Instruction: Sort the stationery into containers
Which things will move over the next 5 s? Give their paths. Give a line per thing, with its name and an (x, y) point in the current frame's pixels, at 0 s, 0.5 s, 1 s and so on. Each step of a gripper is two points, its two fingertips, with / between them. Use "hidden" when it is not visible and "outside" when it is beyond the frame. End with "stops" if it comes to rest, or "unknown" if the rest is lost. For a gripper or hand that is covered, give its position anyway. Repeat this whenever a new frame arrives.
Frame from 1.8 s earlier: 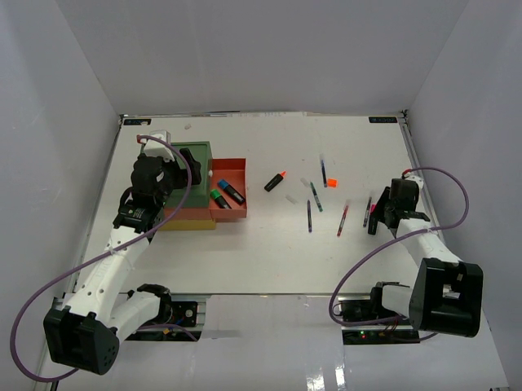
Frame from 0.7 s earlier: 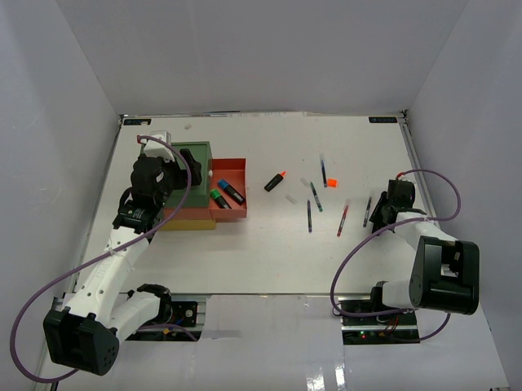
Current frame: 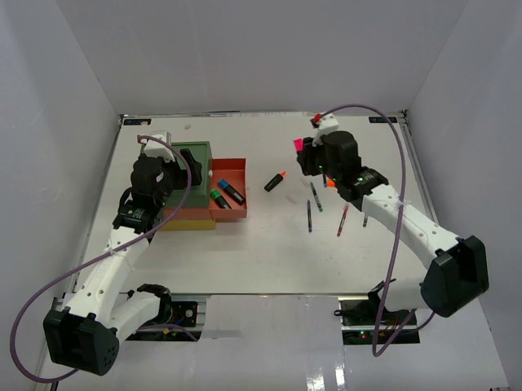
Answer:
pink-capped black highlighter: (301, 156) (263, 175) (225, 194) stops
robot's left gripper: (174, 166)/(200, 164) (174, 166)/(200, 164) (174, 166)/(200, 164) (174, 166)/(201, 165) (174, 166)/(201, 165) (176, 154)/(204, 155) (245, 129)/(270, 140) (268, 164)/(290, 175) (262, 176)/(280, 184) (263, 181)/(279, 187) (264, 182)/(278, 189)
robot's right gripper: (300, 158)/(307, 156) (227, 175)/(233, 171) (224, 173)/(242, 161) (295, 166)/(320, 163) (296, 183)/(320, 181) (299, 181)/(324, 178) (312, 182)/(338, 177) (324, 197)/(350, 192) (326, 202)/(352, 198) stops

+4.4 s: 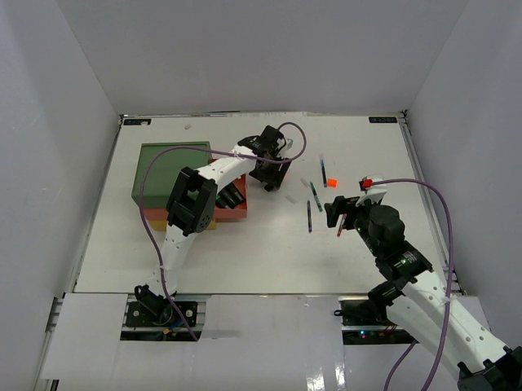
orange-tipped black highlighter: (275, 182) (275, 182) (275, 181) (273, 181) (283, 176) (288, 170) (284, 171) (286, 170) (288, 171) (289, 172) (292, 173)
robot's left gripper: (263, 180)/(278, 187) (264, 182)/(278, 189) (264, 184)/(274, 189) (266, 187)/(272, 189) (277, 175)/(283, 178) (276, 179)/(283, 184) (275, 179)/(281, 183) (277, 179)/(283, 183) stops
robot's right gripper: (326, 204)/(352, 200) (326, 204)/(352, 200) (326, 204)/(352, 200) (327, 203)/(353, 200) (318, 201)/(344, 200) (303, 176)/(327, 173) (290, 176)/(310, 172) (286, 170)/(303, 166) (286, 166)/(297, 164) (288, 164)/(294, 163) (288, 163)/(292, 162)

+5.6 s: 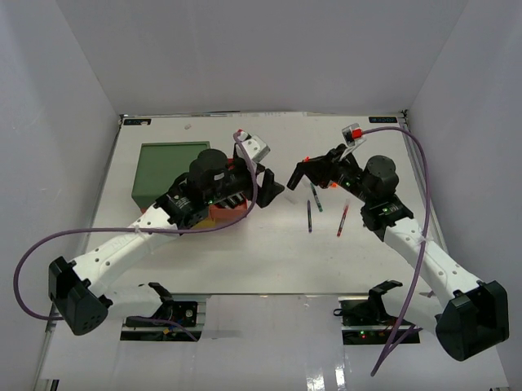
orange-tipped black highlighter: (298, 174) (295, 175) (292, 175) (291, 174) (291, 173) (284, 170) (273, 165) (268, 167) (263, 169) stops
robot's left gripper: (265, 168)/(284, 186) (277, 171)/(287, 193) (290, 177)/(296, 194) (294, 177)/(298, 188) (296, 182)/(297, 185) (294, 185)/(295, 188) (276, 174)/(278, 176) (267, 179)/(270, 181) stops
robot's right gripper: (298, 163)/(302, 161) (291, 170)/(293, 167) (290, 168)/(291, 164) (290, 166)/(290, 162) (289, 166)/(290, 162) (290, 178)/(299, 160) (324, 164)/(347, 162) (330, 177)/(347, 179) (329, 177)/(342, 179) (329, 181)/(340, 183) (330, 184)/(339, 183)

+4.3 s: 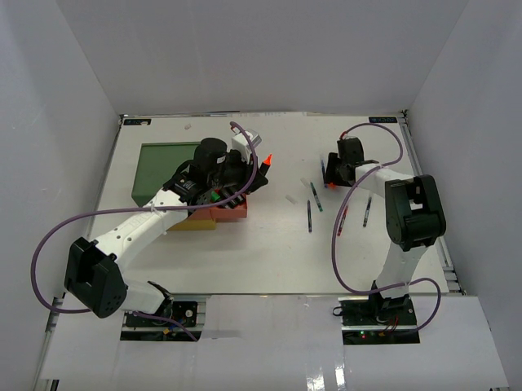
orange-tipped black highlighter: (263, 169) (263, 169) (262, 168) (254, 164) (252, 163) (248, 162) (245, 160) stops
orange highlighter cap: (331, 183) hidden hidden (291, 229) hidden hidden (294, 235) stops
robot's left gripper: (265, 178)/(267, 180) (265, 178)/(267, 180) (263, 178)/(266, 180) (256, 172)/(259, 174) (254, 171)/(257, 173) (251, 169)/(254, 171) (247, 168)/(251, 170) stops
robot's right gripper: (328, 180)/(341, 182) (331, 182)/(339, 182) (302, 187)/(309, 182) (290, 232)/(294, 225) (291, 241)/(299, 227) (291, 225)/(307, 212) (291, 225)/(309, 217) (287, 231)/(303, 229) (285, 227)/(300, 227) (288, 231)/(300, 232) (290, 232)/(298, 232)

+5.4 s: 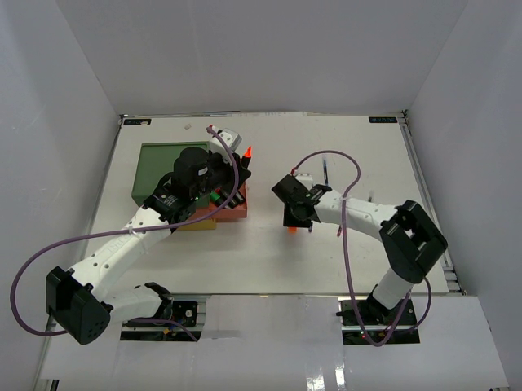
orange-tipped black highlighter: (245, 162) (251, 166) (255, 169) stops
orange highlighter cap: (292, 228) hidden (277, 139) (265, 146) (261, 148) (261, 150) (262, 149) (264, 148) (264, 148) (261, 155) (260, 155)
robot's left gripper: (247, 170)/(250, 172) (255, 173)/(258, 175) (259, 176)/(262, 178) stops
robot's right gripper: (289, 224)/(297, 224) (289, 170)/(298, 169) (282, 129)/(291, 128) (261, 136)/(269, 134) (257, 139)/(265, 137) (256, 143)/(264, 140) (258, 142)/(266, 140) (259, 141)/(267, 139) (259, 141)/(267, 138) (256, 149)/(264, 146) (255, 152)/(262, 148)

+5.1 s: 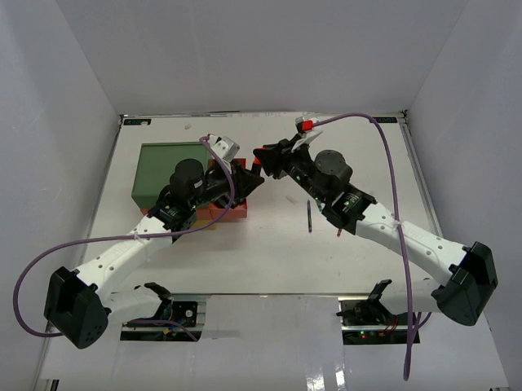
orange-tipped black highlighter: (255, 169) (258, 166) (261, 167) (270, 176) (271, 177) (269, 179) (269, 179) (269, 179) (268, 180) stops
orange highlighter cap: (259, 155) (261, 152) (264, 154) (275, 165) (276, 166) (274, 169) (273, 170) (273, 169) (271, 170) (270, 172) (269, 174)
robot's left gripper: (261, 176)/(264, 178) (264, 172)/(267, 175) (267, 173)/(270, 176) (274, 183)/(275, 187) (278, 184)/(279, 188) (274, 187)/(275, 191) (274, 187)/(275, 191) (274, 187)/(275, 191) (273, 187)/(274, 191) (273, 190)/(274, 194) (274, 193)/(274, 197)
robot's right gripper: (255, 150)/(262, 147) (257, 146)/(265, 143) (264, 152)/(283, 140) (274, 161)/(297, 136) (277, 165)/(286, 138) (273, 174)/(274, 150) (267, 172)/(267, 156) (263, 172)/(263, 164) (262, 172)/(262, 167) (261, 175)/(261, 170) (259, 178)/(259, 173)

